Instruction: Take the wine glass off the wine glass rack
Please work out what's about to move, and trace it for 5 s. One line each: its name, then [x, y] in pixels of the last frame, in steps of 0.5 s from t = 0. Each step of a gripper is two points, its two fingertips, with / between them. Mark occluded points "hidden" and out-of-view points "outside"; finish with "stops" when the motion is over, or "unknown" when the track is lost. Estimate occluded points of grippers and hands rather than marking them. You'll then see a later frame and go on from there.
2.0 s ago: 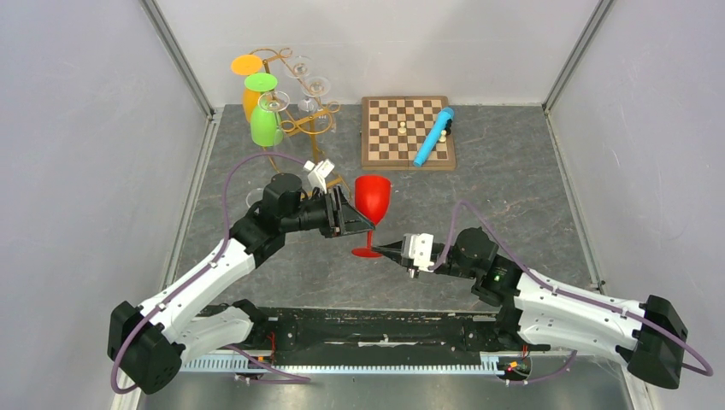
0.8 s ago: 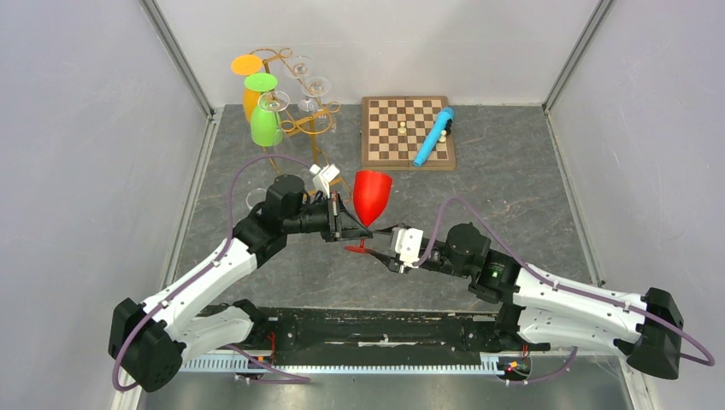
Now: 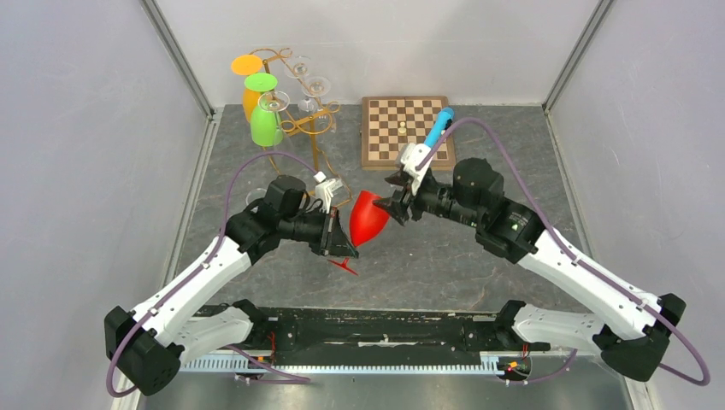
red wine glass: [362, 225] [364, 233] [365, 240] [366, 245] [368, 246] [379, 244] [425, 206] [473, 171] [495, 156] [508, 149] [511, 150]
robot's left gripper: [357, 254]/[357, 254] [355, 261]/[355, 261] [353, 270]/[353, 270] [354, 270]/[354, 270] [352, 268]/[356, 274] [334, 243]/[347, 259] [319, 230]/[337, 247] [310, 228]/[328, 243] [304, 225]/[323, 240] stops
robot's right gripper: [374, 200]/[385, 179] [387, 207]/[394, 186] [392, 236]/[389, 217] [389, 237]/[388, 231] [387, 244]/[386, 243] [391, 244]/[391, 244] [424, 199]/[424, 199] [465, 166]/[466, 165] [492, 145]/[493, 145] [502, 134]/[503, 134] [505, 140]/[505, 140]

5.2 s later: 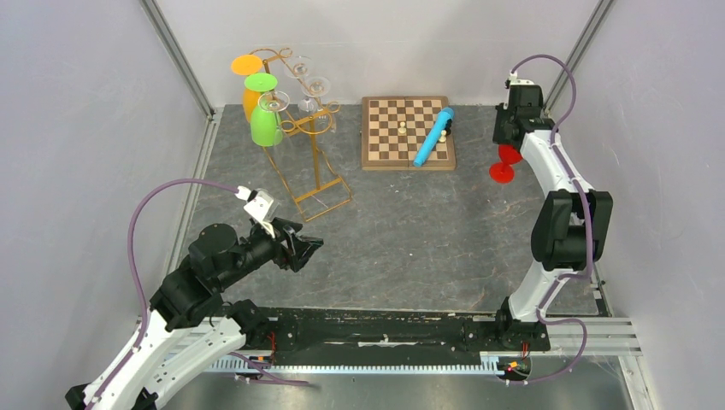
gold wire glass rack: [301, 138] [301, 138] [301, 138] [301, 138] [301, 138] [301, 138] [301, 138] [303, 141] [307, 145] [311, 149] [331, 167]
orange wine glass: [254, 91] [254, 91] [254, 91] [254, 91] [254, 91] [254, 91] [254, 91] [255, 93] [258, 97] [261, 101] [279, 118]
green wine glass: [265, 112] [265, 112] [265, 112] [265, 112] [265, 112] [265, 112] [265, 112] [267, 114] [270, 118] [273, 122] [293, 141]
clear wine glass: [319, 104] [319, 104] [319, 104] [319, 104] [319, 104] [319, 104] [319, 104] [322, 107] [325, 111] [329, 115] [350, 132]
clear wine glass: [279, 116] [279, 116] [279, 116] [279, 116] [279, 116] [279, 116] [279, 116] [281, 118] [285, 123] [289, 128] [310, 147]
clear wine glass: [302, 85] [302, 85] [302, 85] [302, 85] [302, 85] [302, 85] [302, 85] [305, 87] [309, 90] [313, 94] [334, 111]
robot's left gripper: [304, 225]/[322, 239] [303, 225]/[321, 237] [283, 219]/[305, 228] [252, 215]/[277, 216] [235, 216]/[260, 215] stops
robot's right gripper: [502, 137]/[507, 137] [503, 117]/[521, 119] [454, 117]/[479, 113] [384, 161]/[405, 148] [346, 171]/[363, 154] [321, 171]/[337, 155] [303, 157]/[318, 144] [305, 145]/[309, 142] [304, 143]/[307, 141] [317, 155]/[319, 152] [340, 175]/[342, 173]

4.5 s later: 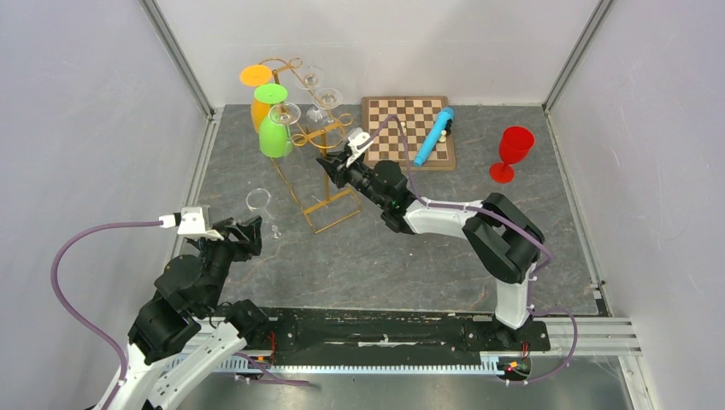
gold wire glass rack: [312, 149] [333, 168] [356, 187] [375, 198] [386, 204] [374, 204] [359, 204] stops
orange wine glass: [262, 101] [280, 120] [301, 139] [319, 153] [330, 159] [319, 154] [309, 149] stops
green wine glass: [273, 122] [295, 142] [319, 163] [337, 176] [351, 182] [333, 180] [316, 177] stops
clear wine glass: [330, 116] [353, 134] [378, 151] [398, 162] [412, 166] [400, 170] [382, 177] stops
clear wine glass: [289, 128] [312, 149] [338, 171] [360, 185] [375, 191] [357, 193] [332, 193] stops
clear wine glass: [314, 94] [336, 112] [357, 129] [377, 140] [389, 145] [378, 148] [364, 152] stops
robot's left gripper: [234, 217]/[259, 216] [233, 217]/[258, 215] [232, 217]/[257, 215] [232, 217]/[257, 215] [233, 217]/[257, 214] [233, 217]/[257, 214] [233, 217]/[257, 214] [233, 217]/[257, 214] [233, 217]/[257, 214] [238, 215]/[264, 212] [251, 212]/[279, 210]
robot's right gripper: [318, 156]/[321, 154] [342, 178]/[345, 175] [370, 198]/[372, 195] [390, 210]/[393, 207] [405, 214]/[407, 212] [389, 223]/[392, 220] [360, 226]/[362, 224] [353, 231]/[365, 222] [367, 234]/[388, 218] [392, 224]/[425, 201] [413, 164]/[450, 150]

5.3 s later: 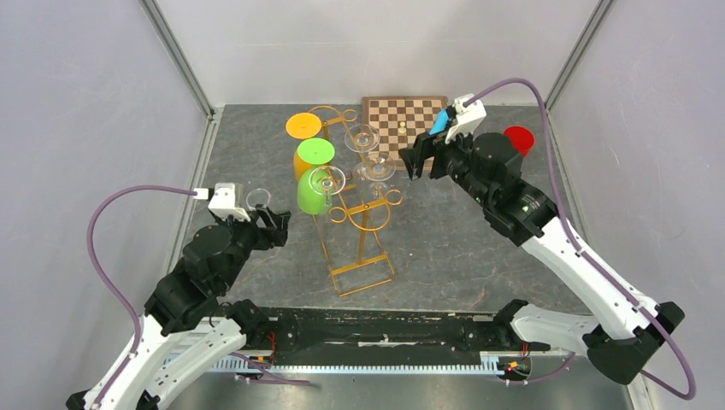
clear wine glass: [378, 178] [378, 178] [378, 178] [378, 178] [377, 176] [374, 172] [375, 170] [381, 166] [388, 161] [399, 162] [412, 167]
robot's left gripper: [261, 211]/[288, 211] [262, 212]/[289, 213] [260, 214]/[287, 215] [260, 214]/[286, 215] [259, 214]/[286, 215] [259, 214]/[285, 214] [259, 214]/[285, 214] [259, 214]/[285, 214] [259, 214]/[285, 214] [262, 214]/[288, 214] [277, 220]/[301, 223]
robot's right gripper: [403, 149]/[434, 137] [406, 134]/[426, 130] [394, 148]/[403, 148] [387, 158]/[392, 158] [390, 160]/[390, 160] [391, 159]/[391, 159] [393, 155]/[394, 155] [395, 151]/[395, 151] [400, 145]/[400, 145] [410, 146]/[410, 146] [425, 160]/[425, 160]

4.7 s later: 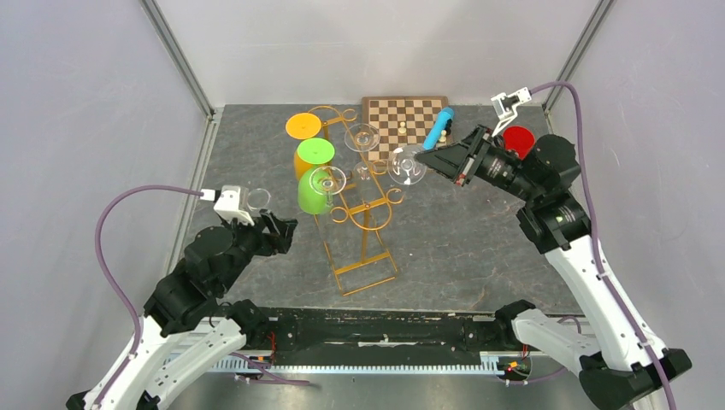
clear wine glass: [406, 165] [418, 169] [422, 144] [409, 135] [391, 128] [374, 131] [356, 135] [337, 141] [333, 143] [338, 149] [339, 171]
robot's left gripper: [269, 218]/[295, 219] [292, 224]/[313, 228] [307, 229]/[322, 233] [323, 213]/[330, 212] [343, 185]/[344, 176] [350, 163]/[346, 150] [356, 161]/[350, 147] [359, 160]/[353, 150] [354, 158]/[354, 158] [358, 173]/[358, 173] [356, 201]/[356, 201]
robot's right gripper: [420, 153]/[420, 153] [428, 160]/[429, 159] [433, 141]/[433, 141] [419, 137]/[420, 137] [405, 139]/[405, 138] [394, 152]/[394, 151] [378, 166]/[378, 166] [355, 176]/[355, 175] [348, 182]/[348, 181] [362, 207]/[364, 173] [375, 201]/[380, 158]

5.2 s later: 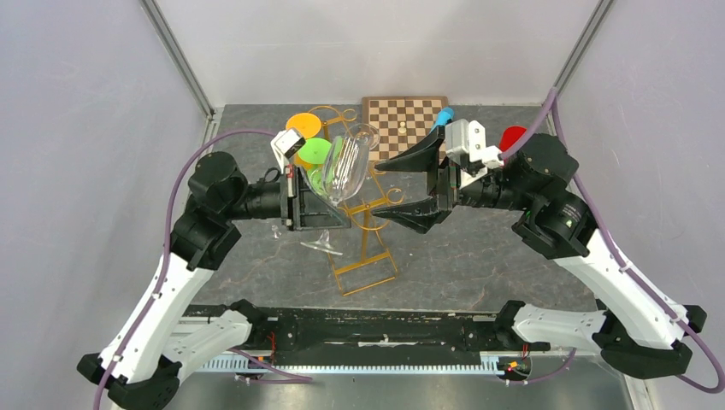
clear wine glass: [339, 188] [329, 228] [326, 247] [326, 254] [327, 255] [329, 260] [333, 260] [348, 257] [384, 262] [438, 233] [466, 202]
robot's left gripper: [350, 222]/[350, 222] [334, 262]/[334, 262] [326, 287]/[326, 287] [328, 288]/[328, 288] [328, 287]/[328, 287] [329, 290]/[329, 290] [330, 280]/[329, 292] [331, 269]/[332, 286] [323, 249]/[332, 265] [313, 243]/[324, 259] [310, 244]/[321, 260]
robot's right gripper: [374, 208]/[377, 165] [373, 217]/[372, 178] [363, 232]/[356, 202] [372, 243]/[362, 213] [367, 257]/[355, 231] [355, 255]/[352, 250] [355, 259]/[354, 258] [373, 267]/[373, 265] [399, 271]/[399, 269] [432, 240]/[433, 239] [460, 203]/[461, 203]

